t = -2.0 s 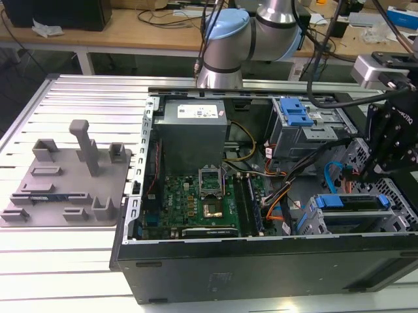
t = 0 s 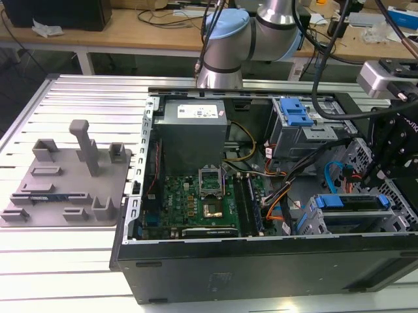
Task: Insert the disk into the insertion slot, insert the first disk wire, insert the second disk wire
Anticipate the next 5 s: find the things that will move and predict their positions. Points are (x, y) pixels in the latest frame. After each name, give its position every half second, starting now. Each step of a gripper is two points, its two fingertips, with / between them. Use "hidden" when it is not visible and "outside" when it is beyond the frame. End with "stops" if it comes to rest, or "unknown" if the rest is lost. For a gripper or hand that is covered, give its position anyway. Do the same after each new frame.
gripper: (372, 180)/(374, 183) (372, 180)/(374, 184) (373, 182)/(375, 186) (373, 185)/(375, 189) (373, 187)/(375, 191) (372, 186)/(374, 190) (373, 187)/(375, 191) (372, 188)/(374, 192) stops

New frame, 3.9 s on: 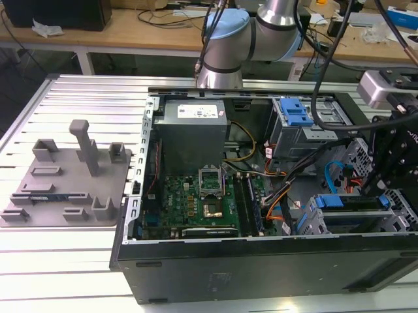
gripper: (372, 189)/(374, 192) (372, 189)/(374, 193) (371, 190)/(373, 194) (371, 191)/(373, 195) (370, 192)/(372, 195) (369, 193)/(371, 197) (369, 195)/(371, 199) (371, 185)/(377, 196) (380, 172)/(387, 183) stops

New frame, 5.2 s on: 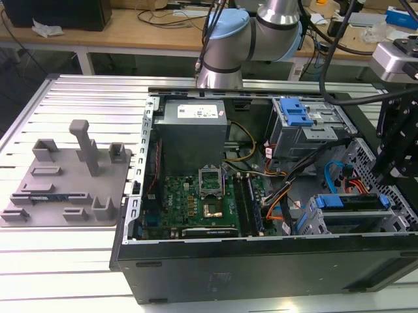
gripper: (380, 171)/(386, 182) (380, 171)/(386, 182) (376, 166)/(383, 176) (367, 163)/(374, 173) (355, 165)/(362, 175) (352, 166)/(358, 175) (350, 165)/(356, 175) (348, 167)/(354, 176) (348, 169)/(352, 175) stops

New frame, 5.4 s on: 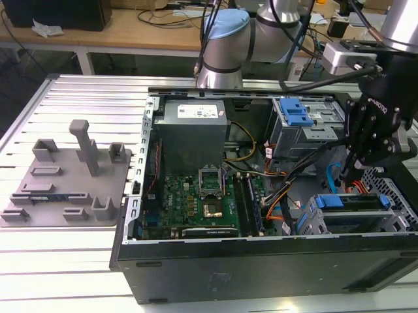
gripper: (351, 174)/(352, 177) (350, 173)/(351, 176) (349, 172)/(350, 175) (348, 171)/(350, 174) (348, 171)/(350, 174) (351, 174)/(352, 178) (353, 176)/(354, 179) (356, 179)/(358, 183) (357, 182)/(359, 185) (359, 185)/(360, 188) (359, 186)/(361, 190)

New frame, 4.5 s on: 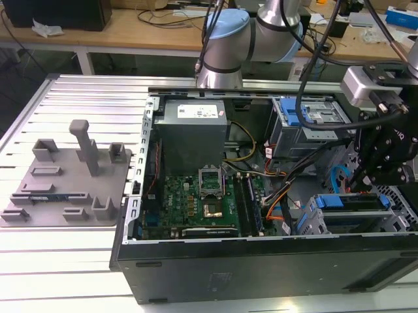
gripper: (359, 185)/(360, 188) (359, 186)/(361, 190) (359, 187)/(361, 191) (360, 188)/(361, 191) (360, 189)/(362, 192) (360, 189)/(362, 193) (360, 190)/(361, 194) (360, 191)/(361, 195) (359, 192)/(361, 196) (357, 195)/(359, 199) (355, 193)/(359, 201)

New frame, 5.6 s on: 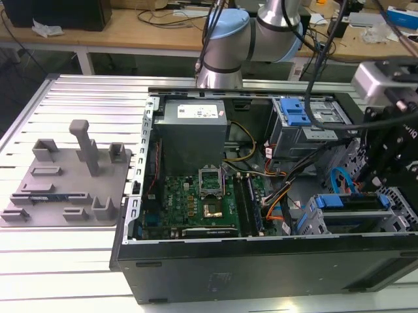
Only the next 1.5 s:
gripper: (364, 182)/(368, 190) (374, 169)/(379, 176) (381, 167)/(381, 167) (381, 167)/(381, 167)

